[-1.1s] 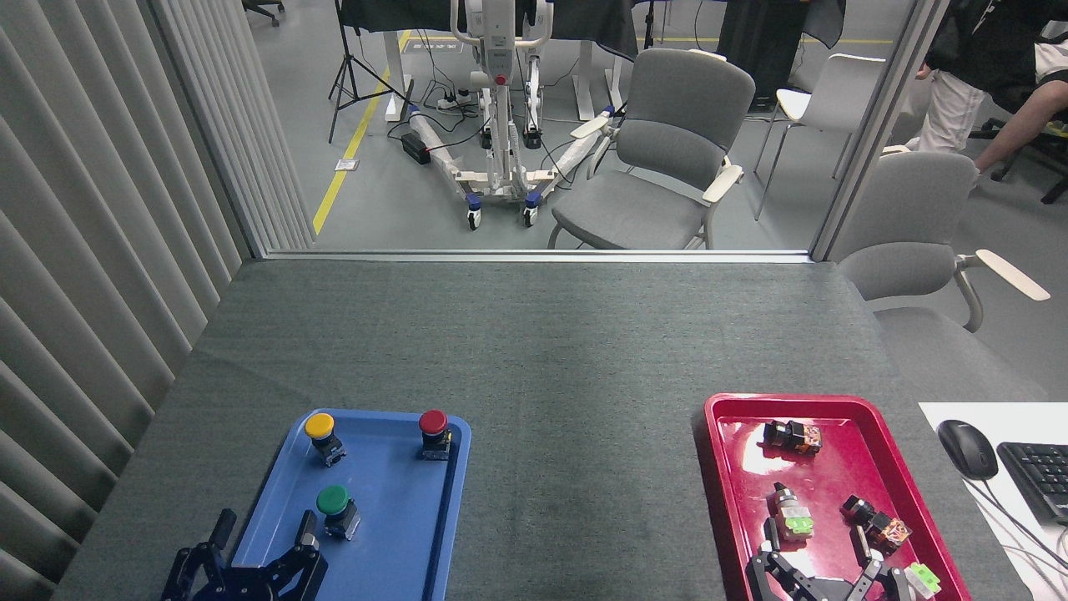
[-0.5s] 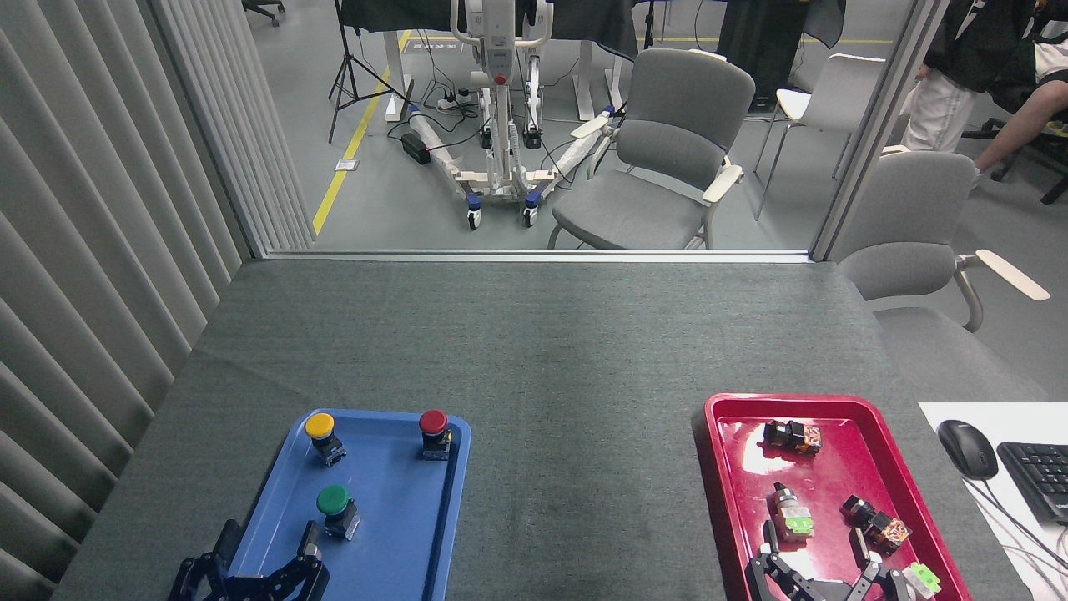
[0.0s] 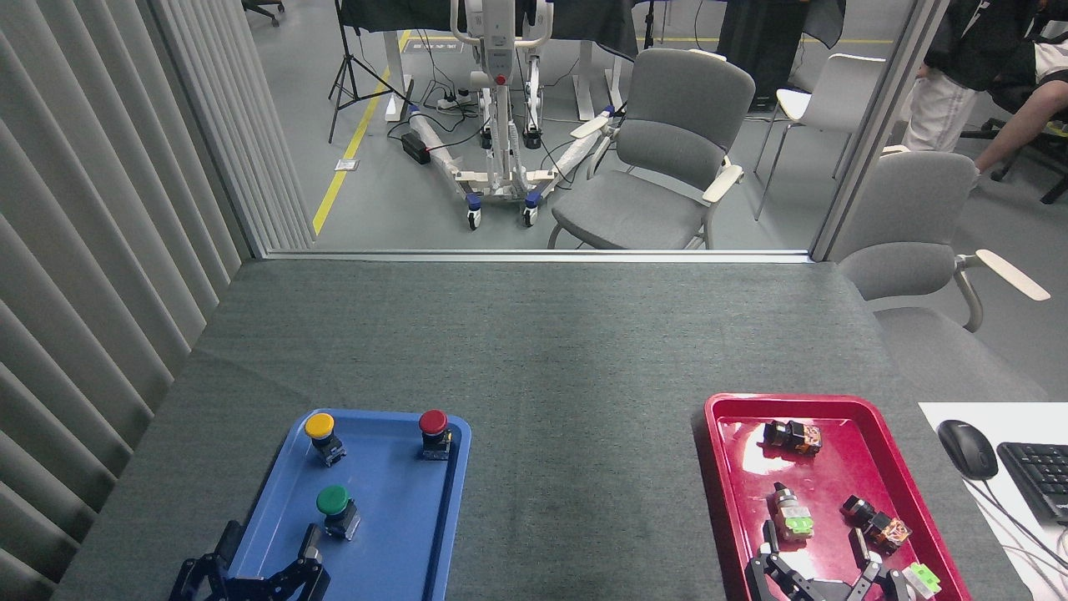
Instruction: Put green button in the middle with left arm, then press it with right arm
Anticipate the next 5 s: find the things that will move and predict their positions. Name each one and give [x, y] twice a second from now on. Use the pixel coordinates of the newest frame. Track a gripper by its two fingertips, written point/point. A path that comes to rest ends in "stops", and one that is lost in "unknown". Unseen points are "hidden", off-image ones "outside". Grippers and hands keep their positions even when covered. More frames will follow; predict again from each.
green push button: [337, 513] [337, 513] [337, 513] [337, 513] [337, 513] [337, 512] [336, 506] [490, 496] [583, 518] [577, 526] [577, 526]
robot's left gripper: [238, 518]/[311, 520] [238, 518]/[311, 520] [253, 525]/[324, 531] [266, 518]/[334, 525] [291, 511]/[354, 518] [309, 497]/[356, 502] [346, 493]/[346, 493] [537, 479]/[537, 479] [596, 503]/[609, 512] [562, 504]/[616, 541] [415, 487]/[477, 507]
robot's right gripper: [850, 526]/[770, 521] [850, 526]/[770, 520] [850, 525]/[770, 520] [850, 525]/[771, 520] [850, 526]/[771, 520] [850, 526]/[770, 521] [851, 526]/[771, 520] [852, 525]/[772, 519] [853, 525]/[773, 519] [851, 525]/[771, 519] [839, 502]/[760, 496]

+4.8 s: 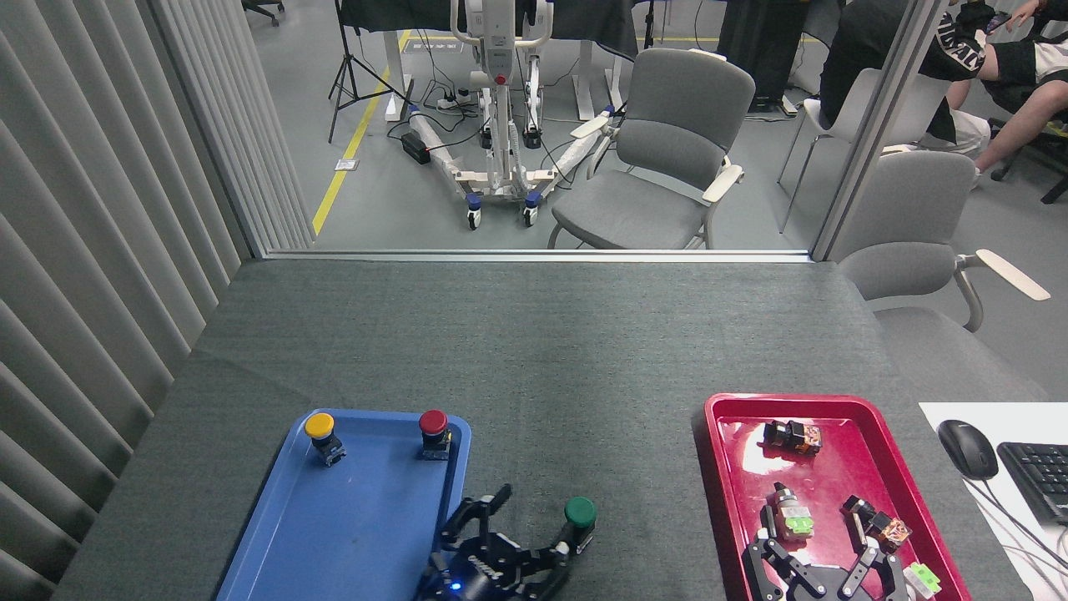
robot's left gripper: [521, 485]/[578, 520] [281, 500]/[353, 503] [242, 470]/[315, 472] [257, 464]/[328, 469] [256, 477]/[327, 483] [256, 488]/[327, 492] [255, 481]/[327, 485] [255, 490]/[326, 493] [245, 490]/[316, 490] [238, 481]/[310, 481] [250, 488]/[320, 491]
robot's right gripper: [847, 514]/[767, 508] [817, 492]/[740, 489] [712, 464]/[679, 468] [614, 475]/[614, 475] [595, 482]/[595, 482] [582, 499]/[582, 499] [582, 488]/[581, 489] [649, 443]/[580, 457] [708, 452]/[638, 458] [739, 482]/[668, 485] [760, 498]/[688, 498]

